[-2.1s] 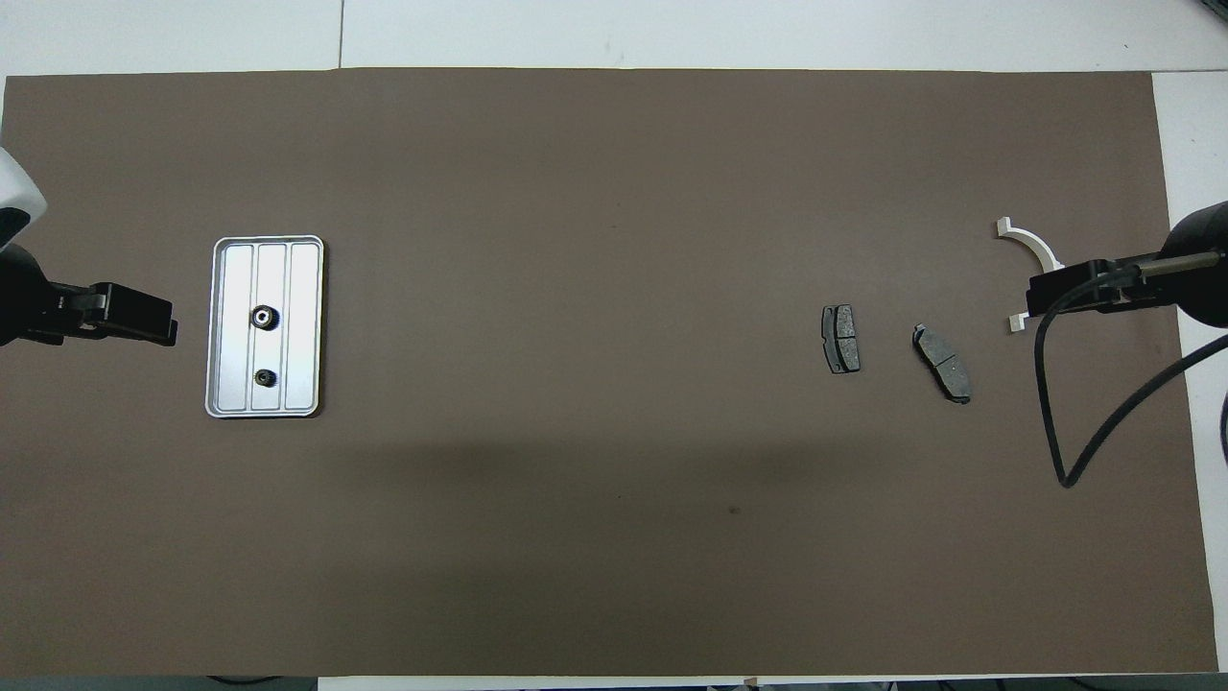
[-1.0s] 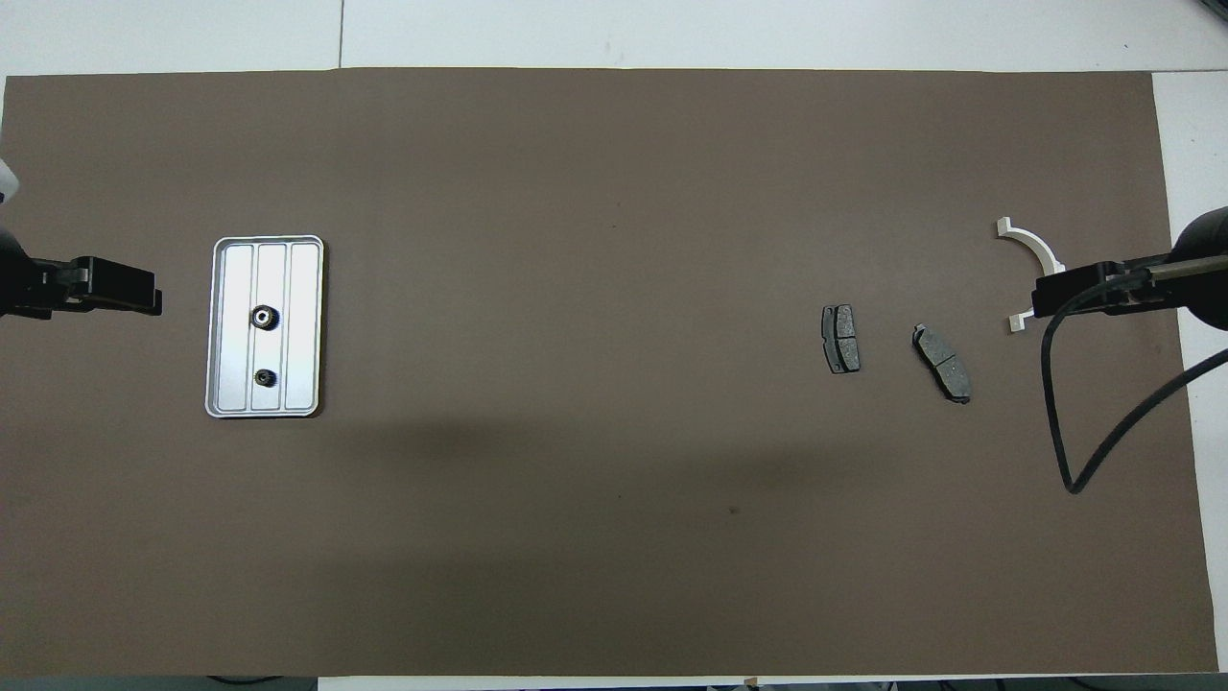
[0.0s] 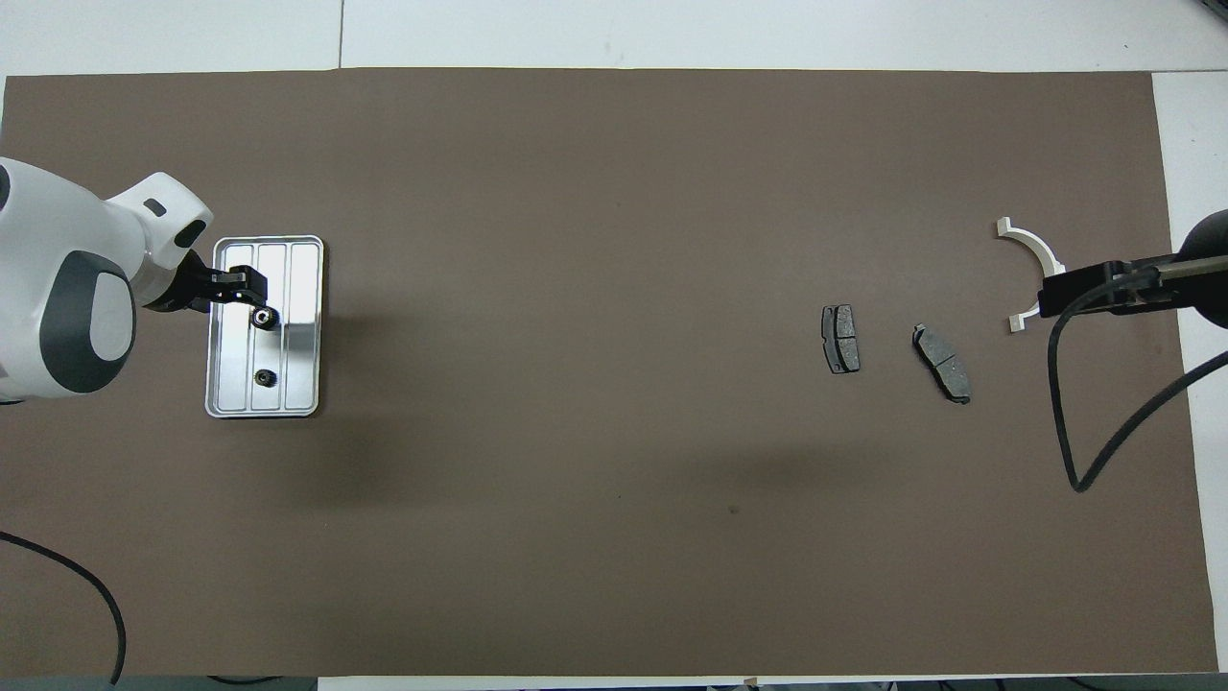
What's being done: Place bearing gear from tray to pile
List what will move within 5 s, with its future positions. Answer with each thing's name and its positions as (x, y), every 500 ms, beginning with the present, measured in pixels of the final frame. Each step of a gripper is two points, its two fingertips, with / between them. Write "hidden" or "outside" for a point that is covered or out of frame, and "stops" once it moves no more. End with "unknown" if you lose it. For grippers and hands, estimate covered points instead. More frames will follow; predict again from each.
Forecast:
large black bearing gear: (265, 317) (265, 317) (265, 317) (269, 311) (280, 296) hidden hidden hidden hidden (549, 330) (549, 330)
robot's left gripper: (256, 296)/(204, 301) (273, 310)/(230, 315) (276, 312)/(234, 317) (275, 317)/(246, 320) (313, 289)/(288, 296) (525, 301)/(502, 314) (557, 326)/(536, 337) (564, 321)/(527, 342) (503, 326)/(438, 348) (317, 345)/(252, 347) (269, 359)/(226, 359)
robot's right gripper: (1160, 295)/(1048, 303) (1160, 295)/(1048, 302) (1160, 295)/(1048, 302) (1160, 295)/(1048, 302) (1160, 295)/(1048, 303) (1159, 297)/(1047, 305) (1157, 302)/(1046, 309) (1152, 306)/(1042, 314) (1141, 310)/(1032, 318) (928, 339)/(828, 334) (696, 364)/(618, 347)

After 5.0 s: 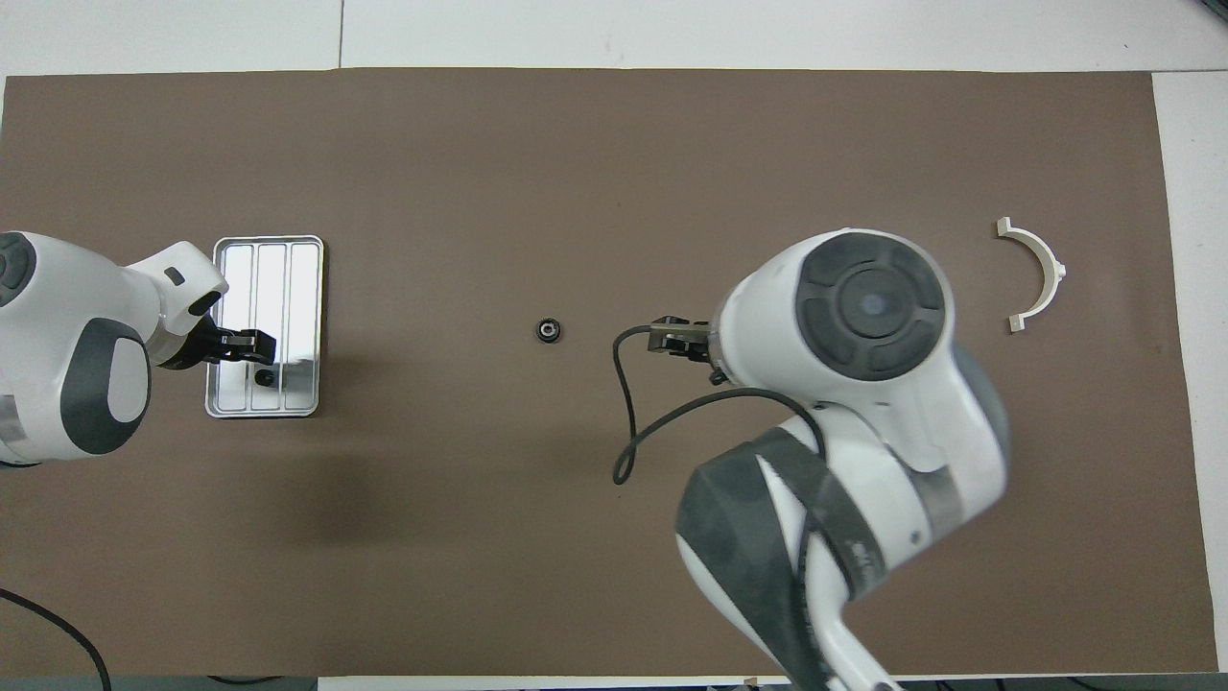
robot's left gripper: (270, 359)/(227, 360) (283, 374)/(241, 377) (270, 375)/(253, 377) (218, 348)/(198, 351) (247, 349)/(227, 353) (245, 348)/(225, 353) (235, 346)/(215, 350) (235, 345)/(214, 349) (319, 333)/(299, 340) (544, 354)/(527, 363) (569, 339)/(554, 347)
robot's right gripper: (692, 364)/(614, 347) (589, 364)/(522, 343) (583, 345)/(520, 326) (588, 340)/(526, 322) (586, 338)/(523, 319) (579, 344)/(523, 328) (562, 337)/(540, 331) (576, 337)/(553, 331) (802, 226)/(771, 230) (906, 188)/(879, 194) (904, 206)/(880, 213)

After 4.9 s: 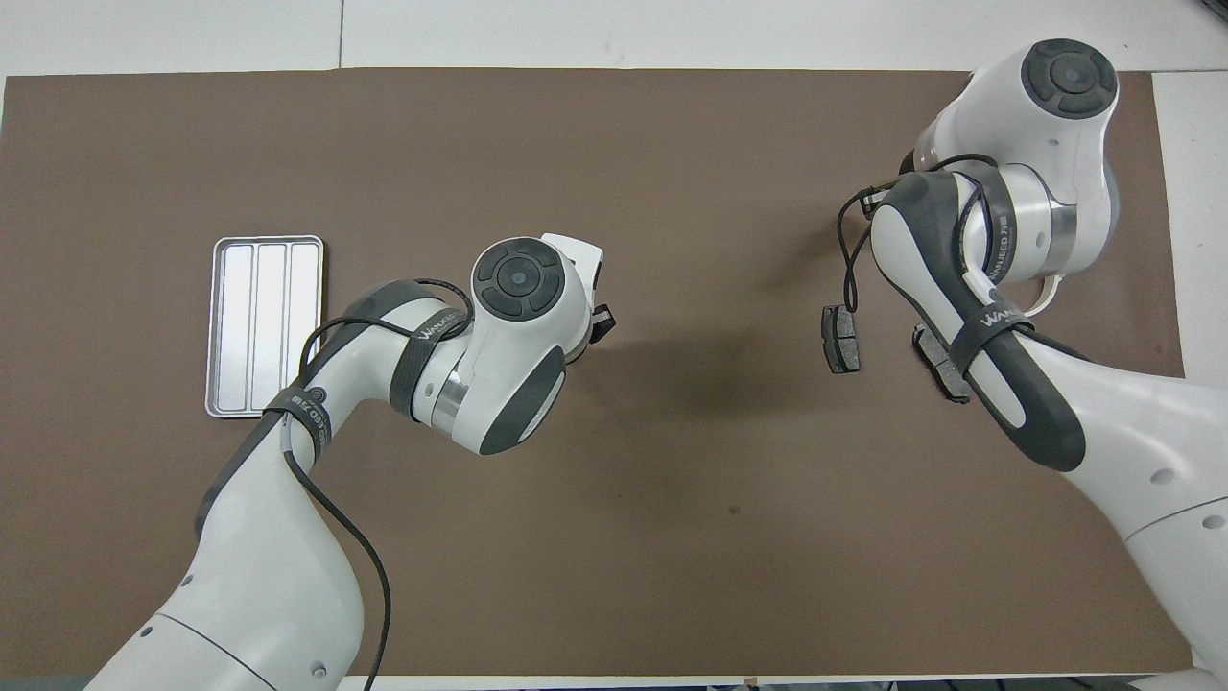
robot's left gripper: (573, 344)/(558, 352) (565, 343)/(549, 352) (542, 313)/(480, 345) (318, 310)/(230, 340) (196, 354)/(97, 373) (188, 318)/(92, 338) (208, 323)/(111, 338) (204, 318)/(105, 331) stops
robot's right gripper: (899, 206)/(875, 212) (899, 207)/(876, 213) (902, 209)/(870, 217) (865, 218)/(793, 227) (647, 322)/(572, 314) (583, 359)/(516, 349) (588, 352)/(523, 341) (583, 347)/(531, 338) (589, 346)/(537, 337) (572, 341)/(556, 338) (619, 314)/(602, 312)

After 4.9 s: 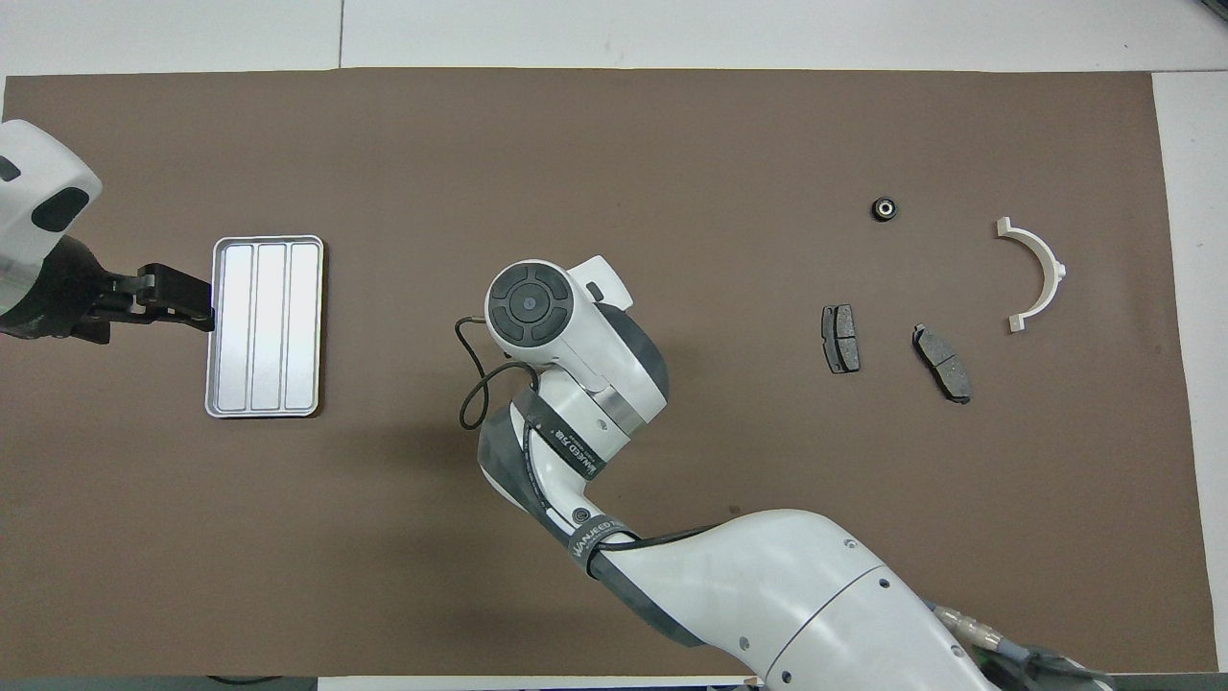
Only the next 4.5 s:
robot's right gripper: (589, 339)/(573, 337) (754, 225)/(736, 227) (821, 223)/(804, 225) (832, 230)/(816, 231) (851, 226)/(800, 231) (865, 221)/(800, 227) (894, 201)/(826, 205) (1005, 218)/(924, 226) (1131, 325)/(1026, 336) (1156, 345)/(1047, 355)

